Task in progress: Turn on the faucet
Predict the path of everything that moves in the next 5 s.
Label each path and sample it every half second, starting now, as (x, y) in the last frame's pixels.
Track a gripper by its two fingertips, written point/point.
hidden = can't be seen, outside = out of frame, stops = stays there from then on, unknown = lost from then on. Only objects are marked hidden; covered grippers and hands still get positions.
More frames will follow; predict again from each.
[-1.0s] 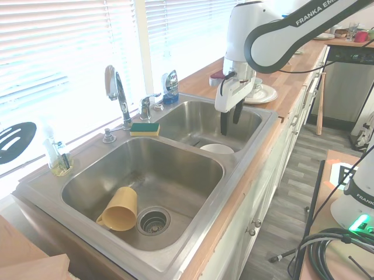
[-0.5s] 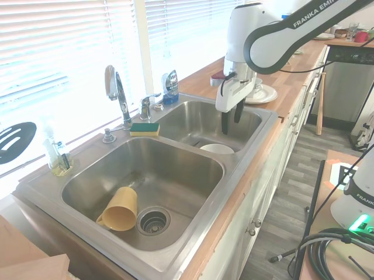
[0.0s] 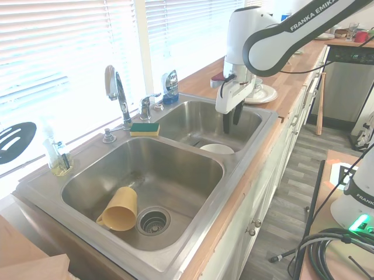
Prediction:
gripper: (236, 125)/(227, 135) (232, 127)/(227, 133) (198, 123)/(198, 124) (172, 114)/(172, 114) (161, 108)/(161, 108) (153, 101)/(153, 101) (149, 95)/(149, 95) (149, 96)/(149, 96) (179, 116)/(179, 116) (213, 122)/(213, 122) (222, 123)/(222, 123)

